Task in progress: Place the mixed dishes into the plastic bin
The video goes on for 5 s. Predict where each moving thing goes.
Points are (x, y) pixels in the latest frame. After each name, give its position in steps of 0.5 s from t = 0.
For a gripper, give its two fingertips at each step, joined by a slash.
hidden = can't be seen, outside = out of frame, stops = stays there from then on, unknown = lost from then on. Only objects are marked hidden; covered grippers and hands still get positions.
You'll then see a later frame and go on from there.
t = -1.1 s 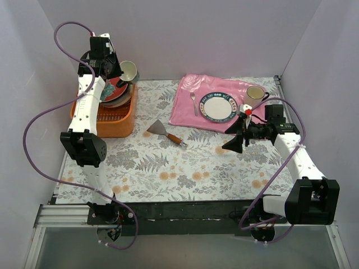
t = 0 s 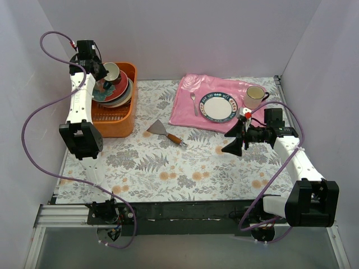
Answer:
dark green mug with cream interior: (112, 74) (112, 75) (113, 79) (112, 79) (111, 80) stops
robot's left gripper: (102, 76)/(102, 76) (102, 77)/(103, 77) (103, 81)/(104, 81) (102, 80)/(104, 79) (101, 80)/(105, 78) (98, 80)/(105, 76) (96, 80)/(106, 73) (88, 80)/(105, 68) (94, 80)/(111, 68) (96, 82)/(113, 71) (95, 82)/(114, 73)
robot's right gripper: (221, 149)/(224, 135) (221, 150)/(224, 136) (221, 149)/(224, 136) (221, 149)/(224, 136) (221, 149)/(224, 136) (221, 149)/(224, 136) (221, 149)/(224, 136) (224, 143)/(228, 128) (234, 120)/(246, 107) (248, 98)/(267, 92) (258, 93)/(281, 91)

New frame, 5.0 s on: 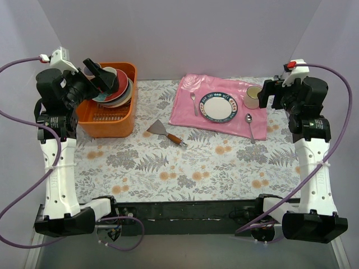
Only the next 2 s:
robot's right gripper: (259, 93)/(282, 90) (265, 92)/(289, 90) stops

